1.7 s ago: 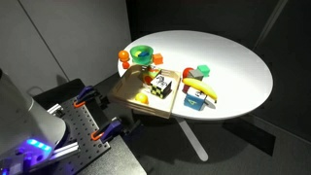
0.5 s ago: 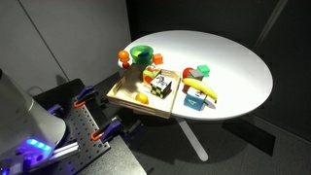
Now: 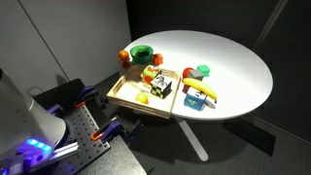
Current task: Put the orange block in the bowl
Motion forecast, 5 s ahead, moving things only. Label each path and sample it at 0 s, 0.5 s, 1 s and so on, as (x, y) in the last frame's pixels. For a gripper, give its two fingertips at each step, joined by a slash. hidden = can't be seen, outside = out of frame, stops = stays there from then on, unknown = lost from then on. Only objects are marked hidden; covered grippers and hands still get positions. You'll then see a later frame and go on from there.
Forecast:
gripper: outside outside (150, 11)/(136, 9) (151, 21)/(137, 19) (151, 22)/(137, 20) (151, 30)/(139, 27) (158, 38)/(148, 34) (163, 43)/(155, 38) (165, 47)/(158, 42) (163, 53)/(157, 48) (162, 56)/(156, 51)

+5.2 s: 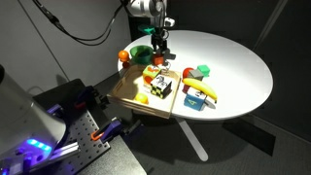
orange block: (158, 59) (158, 59) (158, 59) (158, 60) (158, 60) (159, 57) (159, 53) (155, 51) (150, 49) (145, 48) (141, 52)
gripper: (162, 57)/(156, 53) (162, 59)/(156, 54) (162, 59)/(155, 55) (162, 58)/(155, 54) (160, 60)/(156, 57) (161, 57)/(157, 55) (161, 51)/(157, 49) (159, 51)/(155, 49) (154, 48)/(149, 46) (147, 47)/(143, 45) (146, 48)/(138, 46)

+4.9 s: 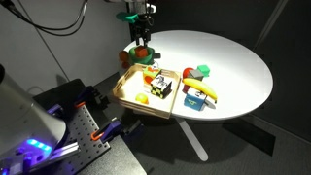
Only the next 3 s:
gripper: (145, 48)/(138, 46) (147, 48)/(137, 44) (145, 43)/(135, 39) (142, 39)/(131, 35) (138, 36)/(128, 31) (130, 37)/(121, 33) (127, 36)/(118, 32)

